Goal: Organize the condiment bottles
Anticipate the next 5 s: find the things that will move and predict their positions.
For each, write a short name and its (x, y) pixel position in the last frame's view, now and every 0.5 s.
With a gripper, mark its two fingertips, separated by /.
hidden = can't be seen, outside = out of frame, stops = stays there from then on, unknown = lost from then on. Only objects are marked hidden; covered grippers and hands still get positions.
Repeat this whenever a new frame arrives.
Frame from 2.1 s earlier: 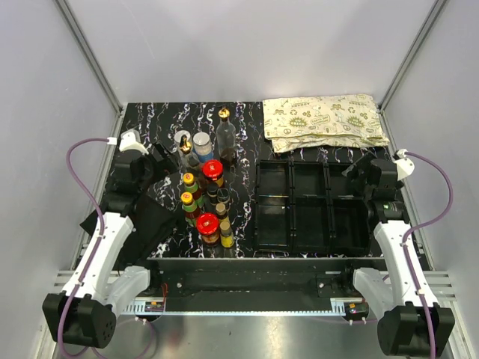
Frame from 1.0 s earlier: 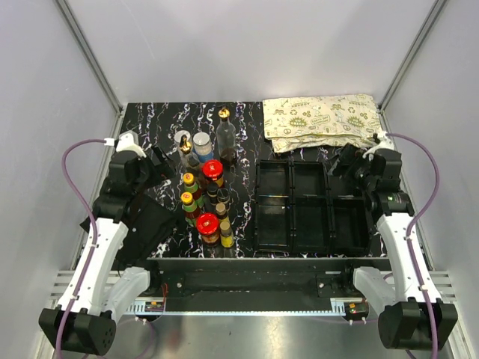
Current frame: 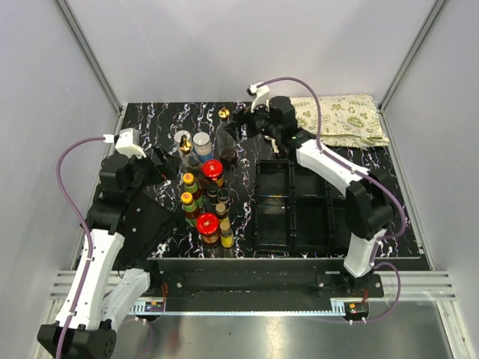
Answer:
glass pourer bottle with dark liquid: (226, 138) (225, 138) (227, 139) (245, 132) (278, 115) (312, 145) (339, 160) (350, 166) (349, 163) (347, 160) (349, 158)
left gripper: (155, 147)/(174, 174) (155, 147)/(174, 174) (155, 147)/(174, 174) (153, 146)/(173, 173) (146, 146)/(169, 171) (135, 149)/(160, 170) (133, 150)/(159, 172) (134, 149)/(159, 172) (137, 149)/(161, 172) stops
right gripper: (225, 129)/(237, 111) (218, 127)/(227, 111) (221, 120)/(228, 114) (239, 110)/(248, 104) (275, 91)/(286, 85) (311, 110)/(323, 109) (345, 120)/(357, 122) (362, 125)/(372, 129) (363, 122)/(373, 127) (364, 120)/(374, 125) (359, 125)/(370, 130)

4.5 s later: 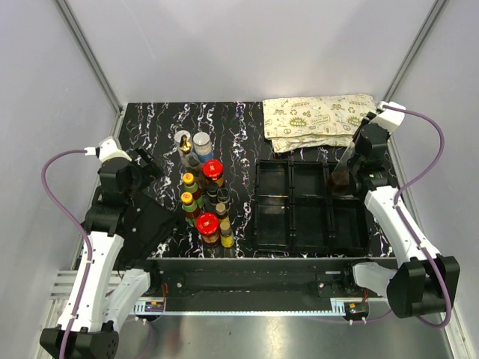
left gripper: (139, 148)/(162, 172) (140, 148)/(163, 172) (141, 147)/(164, 172) (141, 147)/(165, 172) (141, 147)/(165, 172) (141, 148)/(165, 172) (140, 148)/(165, 173) (141, 148)/(165, 173) (150, 145)/(173, 171) (148, 147)/(171, 173) (146, 147)/(168, 173)
right gripper: (364, 120)/(374, 125) (360, 125)/(370, 130) (355, 130)/(366, 135) (352, 130)/(364, 135) (349, 125)/(372, 134) (347, 112)/(393, 129) (346, 108)/(397, 119) (297, 141)/(323, 125) (252, 154)/(272, 135) (200, 156)/(212, 136) (180, 163)/(191, 144)

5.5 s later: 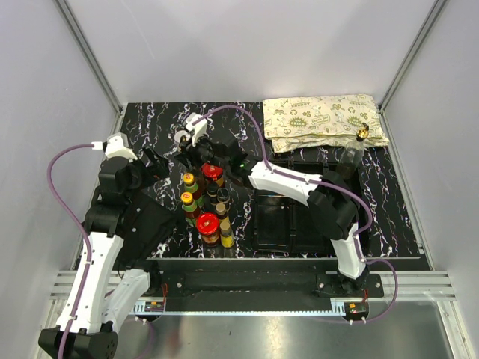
glass pourer bottle with amber liquid: (192, 164) (192, 164) (197, 152) (206, 132) (226, 119) (300, 145) (326, 156) (334, 169) (343, 170) (346, 167) (347, 167)
right gripper: (176, 156)/(186, 143) (176, 154)/(185, 145) (183, 140)/(193, 133) (195, 118)/(206, 111) (218, 102)/(231, 95) (295, 117)/(308, 115) (323, 121)/(336, 121) (336, 123)/(349, 125) (352, 127)/(363, 131) (357, 129)/(368, 134) (356, 132)/(367, 136)

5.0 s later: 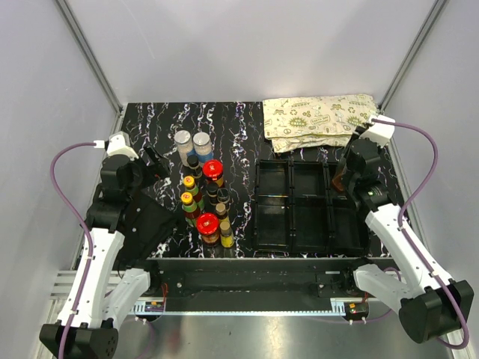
right gripper: (356, 131)/(367, 135) (352, 142)/(364, 146) (350, 144)/(367, 150) (347, 135)/(389, 154) (348, 124)/(397, 142) (327, 122)/(379, 133) (285, 130)/(334, 127) (287, 140)/(333, 134) (289, 150)/(332, 141) (303, 152)/(336, 146) (332, 142)/(361, 151)

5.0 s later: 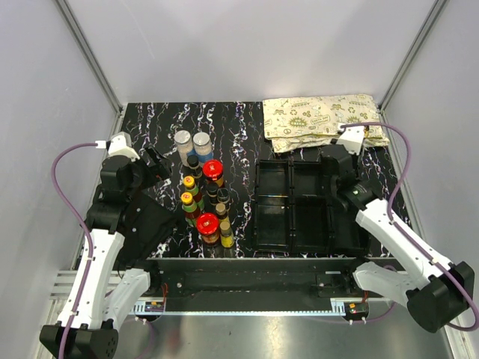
left gripper: (148, 147)/(171, 174) (148, 147)/(171, 174) (149, 147)/(171, 174) (149, 147)/(171, 174) (149, 147)/(171, 174) (149, 147)/(171, 174) (156, 146)/(175, 171) stops
right gripper: (332, 142)/(361, 150) (360, 144)/(378, 161) (358, 144)/(394, 170) (364, 141)/(410, 171) (363, 139)/(408, 159) (333, 138)/(363, 126) (279, 158)/(296, 132) (254, 179)/(258, 148) (239, 191)/(238, 161) (228, 200)/(224, 173) (217, 209)/(210, 185)

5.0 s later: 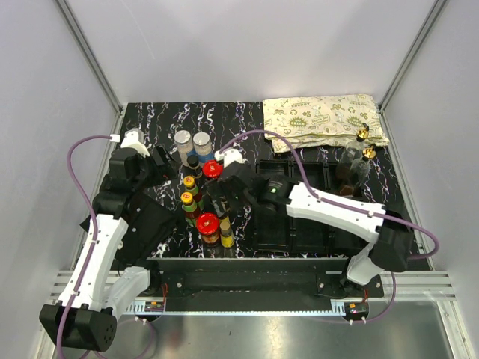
small yellow-label bottle: (222, 215) (222, 215) (222, 215) (226, 213) hidden hidden (309, 174) (304, 173) (301, 171) stops
right gripper: (218, 210)/(207, 187) (218, 217)/(204, 192) (222, 210)/(213, 203) (227, 207)/(218, 203) (262, 187)/(261, 184) (298, 166)/(305, 163) (305, 164)/(315, 161) (300, 163)/(309, 161) (294, 160)/(311, 159) (292, 156)/(315, 154) (285, 159)/(308, 156)

